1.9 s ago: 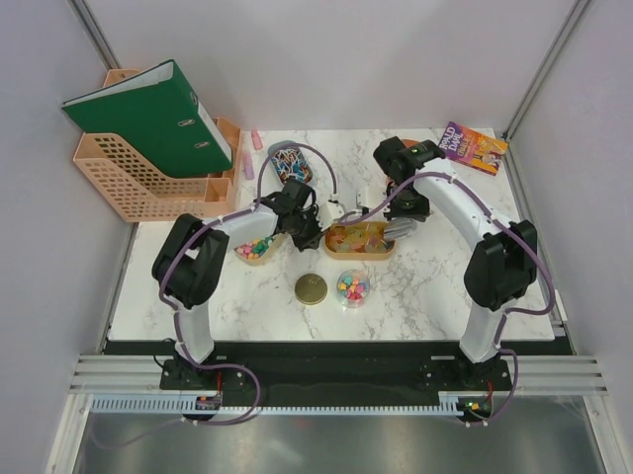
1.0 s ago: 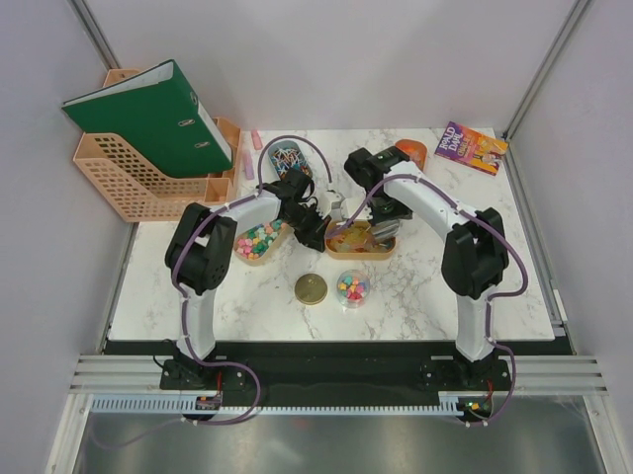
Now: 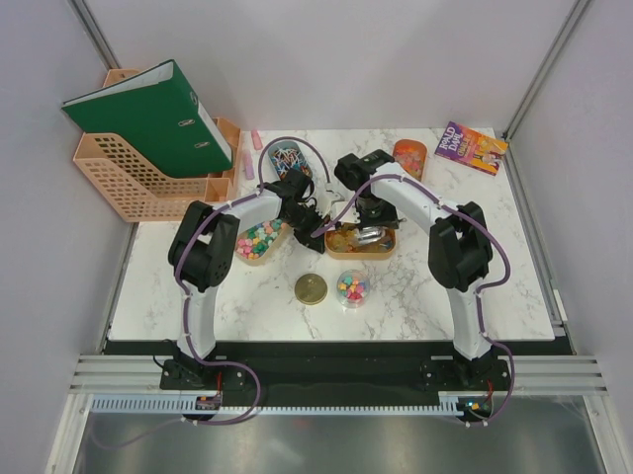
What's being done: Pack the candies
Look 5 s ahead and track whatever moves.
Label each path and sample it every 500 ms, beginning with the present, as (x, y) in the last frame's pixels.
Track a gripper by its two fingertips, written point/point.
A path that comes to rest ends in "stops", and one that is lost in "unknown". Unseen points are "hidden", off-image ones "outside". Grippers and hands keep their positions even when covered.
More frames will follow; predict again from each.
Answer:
metal scoop: (374, 235) (370, 238) (368, 241) (360, 241) (362, 230) (383, 255) (379, 275) (365, 279) (362, 278) (358, 263) (352, 244)
robot's left gripper: (324, 252)/(324, 252) (322, 253)/(322, 253) (321, 252)/(321, 252) (318, 244)/(322, 248) (299, 223)/(309, 233) (262, 198)/(288, 209) (252, 198)/(278, 209) (246, 196)/(273, 207) (242, 191)/(270, 202) (240, 192)/(269, 203) (265, 198)/(291, 209)
robot's right gripper: (395, 226)/(395, 225) (390, 235)/(390, 235) (387, 240)/(387, 240) (388, 245)/(388, 244) (392, 238)/(392, 237) (414, 250)/(414, 250) (421, 260)/(421, 259) (408, 257)/(407, 257) (410, 250)/(410, 250) (412, 242)/(411, 242) (404, 236)/(404, 235)

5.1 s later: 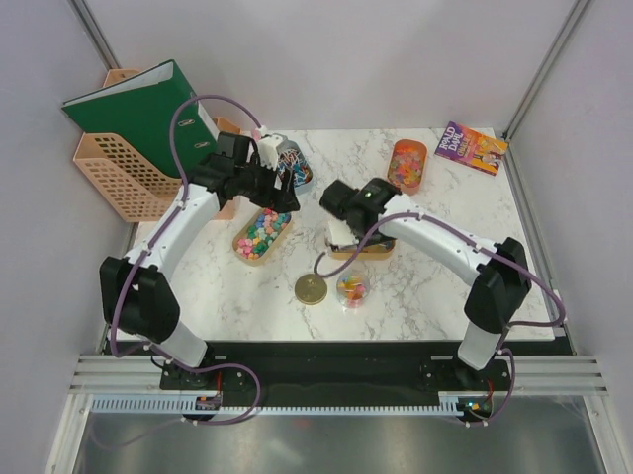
metal scoop: (351, 240) (344, 224) (336, 214) (334, 212) (338, 216) (342, 220) (344, 222) (347, 218) (358, 210) (370, 204) (374, 204)
robot's left gripper: (276, 197)/(298, 206) (303, 203)/(310, 201) (312, 206)/(318, 204) (320, 209)/(320, 209) (320, 219)/(320, 219) (319, 222)/(319, 222) (319, 220)/(319, 220) (321, 221)/(321, 221) (312, 184)/(322, 187) (294, 180)/(302, 185) (294, 179)/(303, 185)
robot's right gripper: (399, 227)/(399, 226) (388, 226)/(388, 225) (374, 215)/(374, 214) (370, 219)/(370, 214) (383, 232)/(388, 204) (374, 228)/(376, 209) (372, 232)/(373, 219) (371, 225)/(371, 222) (386, 214)/(386, 214) (402, 207)/(402, 207) (402, 209)/(402, 209)

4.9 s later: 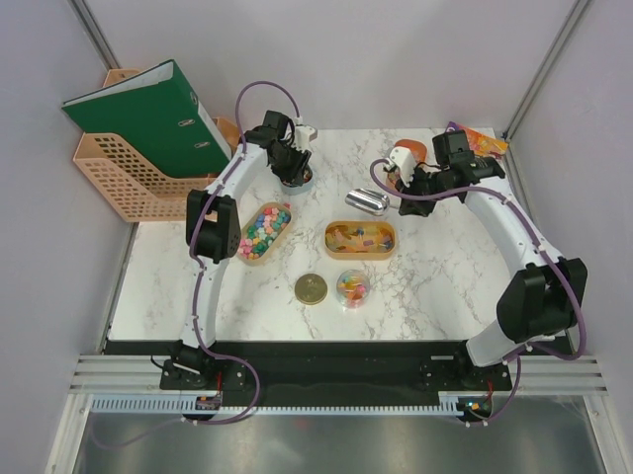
metal scoop: (374, 203) (374, 205) (374, 205) (382, 202) (422, 189) (418, 193) (401, 193) (382, 197) (379, 206) stops
blue-grey tray of lollipops: (292, 167) (292, 167) (294, 169) (299, 177) (335, 196) (339, 200) (339, 200) (339, 200) (343, 202) (352, 203) (359, 202)
robot's left gripper: (294, 179)/(303, 185) (297, 180)/(305, 185) (302, 185)/(311, 192) (314, 198)/(316, 200) (349, 223)/(349, 224) (363, 215)/(369, 224) (316, 150)/(316, 150) (306, 174)/(306, 174) (316, 189)/(316, 189) (326, 204)/(326, 204) (320, 203)/(320, 203)
robot's right gripper: (402, 209)/(402, 208) (401, 211)/(402, 210) (401, 210)/(402, 210) (408, 207)/(408, 206) (444, 197)/(445, 197) (447, 202)/(447, 202) (425, 198)/(425, 197) (403, 197)/(403, 197) (397, 206)/(397, 206) (397, 210)/(398, 209) (401, 205)/(402, 205)

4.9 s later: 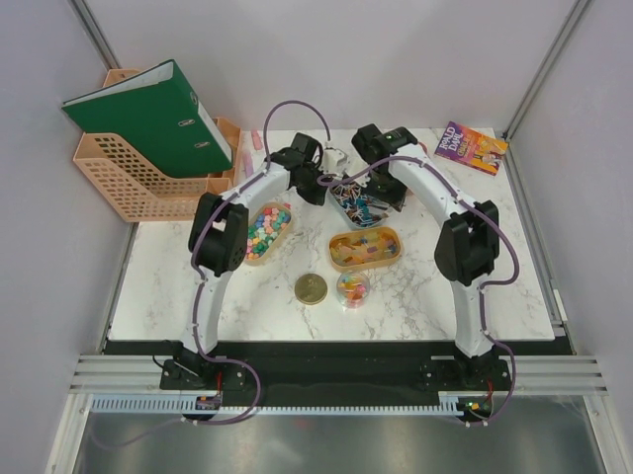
metal scoop: (378, 207) (383, 197) (382, 197) (376, 198) (373, 196) (371, 191) (367, 187) (366, 185) (364, 184) (363, 183) (377, 226)
robot's left gripper: (322, 203)/(322, 203) (306, 194)/(306, 194) (319, 192)/(319, 192) (334, 196)/(334, 196) (334, 199)/(334, 199) (320, 193)/(320, 193) (312, 193)/(313, 194) (305, 196)/(306, 196) (300, 198)/(302, 198) (293, 190)/(297, 192) (265, 191)/(291, 202)
robot's right gripper: (401, 207)/(401, 206) (404, 192)/(404, 191) (405, 192)/(405, 192) (399, 198)/(399, 198) (393, 201)/(393, 201) (394, 204)/(394, 203) (391, 204)/(391, 204) (383, 209)/(383, 209) (384, 208)/(384, 208) (387, 204)/(387, 204) (423, 234)/(423, 234)

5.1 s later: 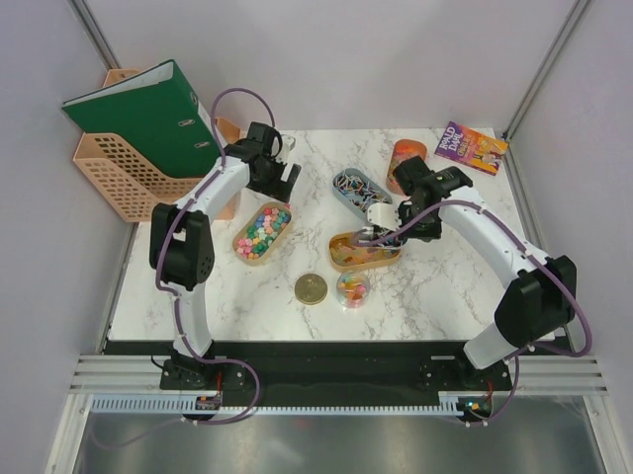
metal scoop: (382, 240) (374, 263) (364, 276) (370, 262) (387, 231) (416, 199) (374, 194) (372, 189) (375, 187) (407, 170) (421, 164)
robot's left gripper: (260, 190)/(287, 200) (247, 185)/(276, 194) (242, 177)/(272, 186) (239, 174)/(270, 183) (248, 168)/(279, 177) (290, 165)/(291, 165) (344, 185)/(344, 185) (345, 183)/(345, 183) (350, 193)/(350, 193) (337, 172)/(352, 178) (364, 169)/(378, 182)
robot's right gripper: (426, 237)/(426, 236) (419, 244)/(419, 244) (418, 245)/(418, 245) (420, 244)/(420, 244) (439, 231)/(439, 230) (445, 218)/(446, 218) (405, 214)/(405, 214) (404, 208)/(404, 207) (401, 196)/(401, 195) (437, 176)/(437, 176) (462, 174)/(463, 174)

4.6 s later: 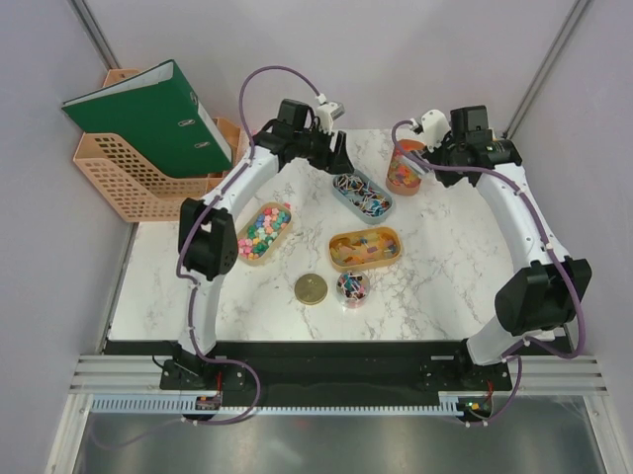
metal scoop: (418, 164) (422, 164) (425, 165) (423, 163) (397, 156) (405, 168) (410, 176) (408, 174) (403, 168) (398, 166) (399, 178)
robot's left gripper: (339, 163)/(354, 171) (372, 168)/(385, 182) (380, 155)/(395, 172) (331, 176)/(349, 187) (306, 158)/(327, 168) (302, 159)/(323, 168) (295, 171)/(317, 181) (290, 180)/(312, 190) (288, 186)/(310, 196) stops
robot's right gripper: (442, 175)/(442, 174) (462, 178)/(462, 178) (458, 189)/(458, 189) (440, 170)/(440, 170) (412, 167)/(412, 166) (424, 171)/(424, 170) (425, 187)/(426, 187) (422, 178)/(423, 178) (418, 183)/(418, 183) (412, 185)/(412, 185) (415, 199)/(415, 198)

